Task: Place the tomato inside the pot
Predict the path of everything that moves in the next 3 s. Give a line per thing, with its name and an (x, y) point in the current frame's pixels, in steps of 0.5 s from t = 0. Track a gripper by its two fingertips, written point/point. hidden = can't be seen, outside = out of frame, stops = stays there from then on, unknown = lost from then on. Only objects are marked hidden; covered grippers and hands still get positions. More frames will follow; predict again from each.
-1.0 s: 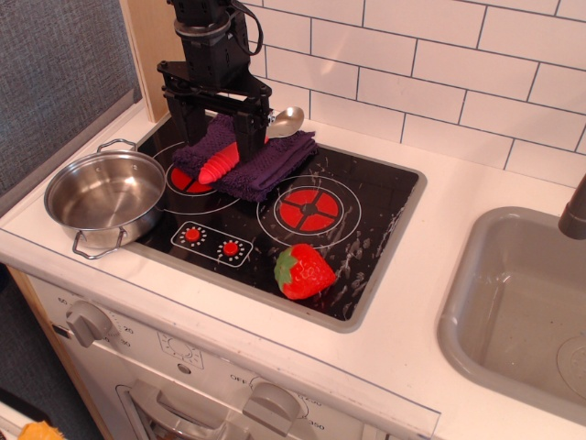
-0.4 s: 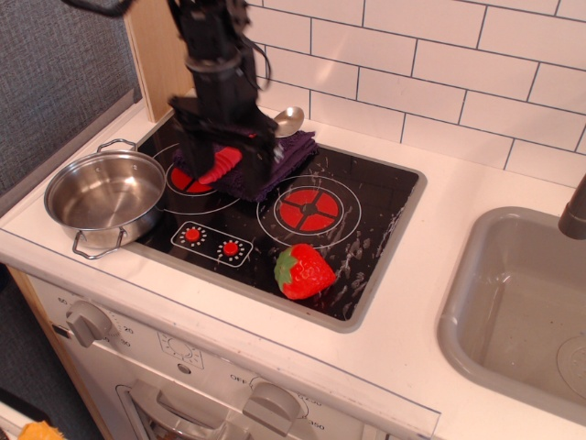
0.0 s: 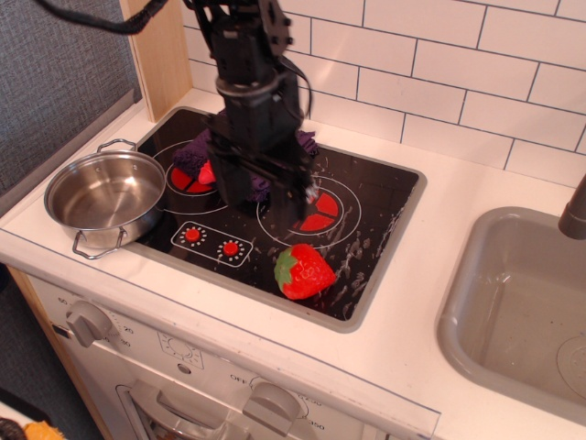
red toy strawberry: (304, 272) (304, 273) (305, 276) (297, 252) (213, 151) (124, 148) (109, 181)
black robot gripper: (233, 203)/(287, 227) (248, 238)/(299, 276) (264, 271)/(312, 312) (262, 253)/(307, 286) (179, 161)/(230, 180) (89, 157)/(141, 171) (69, 177)/(124, 190)

